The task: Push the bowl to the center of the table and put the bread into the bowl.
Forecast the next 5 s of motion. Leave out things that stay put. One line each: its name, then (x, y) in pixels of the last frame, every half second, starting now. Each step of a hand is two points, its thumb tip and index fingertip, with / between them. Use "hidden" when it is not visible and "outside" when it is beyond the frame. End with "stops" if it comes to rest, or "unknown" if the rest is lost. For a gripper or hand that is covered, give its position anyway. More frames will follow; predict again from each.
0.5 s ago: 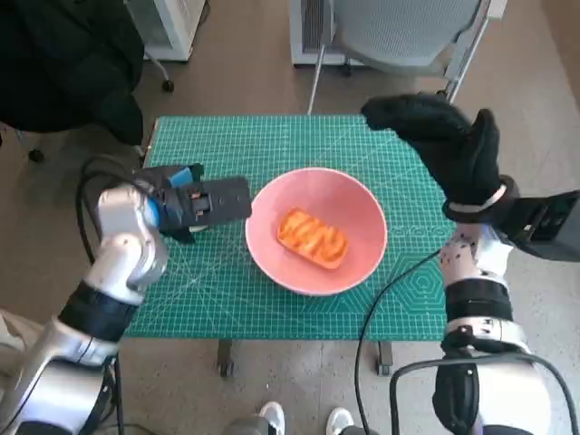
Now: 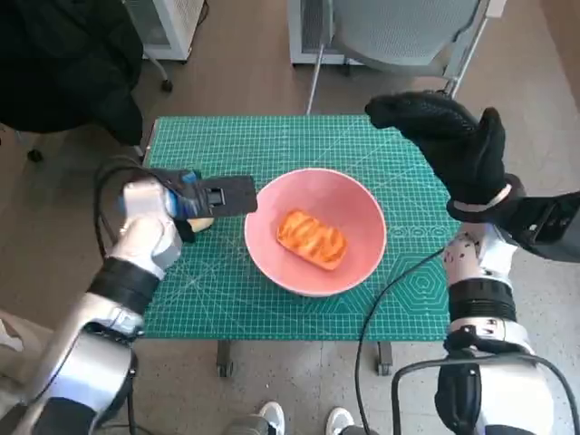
pale round bread bun: (196, 214) hidden hidden hidden (189, 214) (189, 214) (186, 211) (186, 199) (198, 167) (234, 164) (283, 176)
left robot hand: (191, 240)/(207, 192) (191, 236)/(208, 192) (191, 232)/(209, 192) (190, 228)/(210, 192) (189, 226)/(207, 193) (188, 224)/(205, 193) (185, 220)/(202, 189) (186, 209)/(207, 169) (197, 188)/(220, 150) (225, 188)/(259, 143) (271, 199)/(310, 157)

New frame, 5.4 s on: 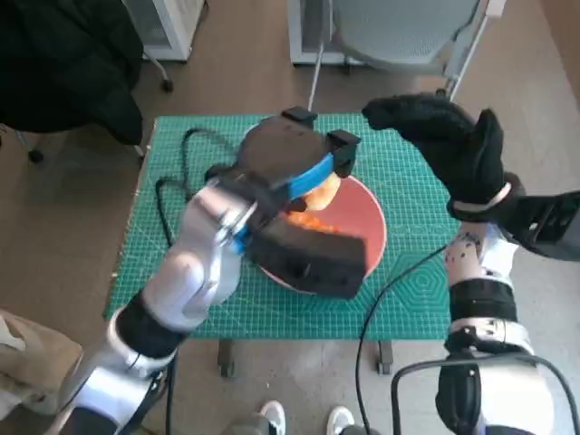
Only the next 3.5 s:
pale round bread bun: (316, 188) (322, 190) (327, 195) (330, 203) (333, 211) stops
left robot hand: (304, 207)/(346, 173) (310, 209)/(348, 183) (309, 209)/(346, 181) (298, 205)/(339, 161) (288, 202)/(331, 141) (284, 172)/(288, 59) (252, 161)/(243, 40) (235, 163)/(220, 35)
right robot hand: (488, 111)/(365, 111) (494, 113)/(370, 111) (496, 115)/(372, 112) (492, 115)/(370, 113) (488, 114)/(368, 114) (493, 99)/(367, 98) (478, 85)/(347, 72) (469, 77)/(335, 63)

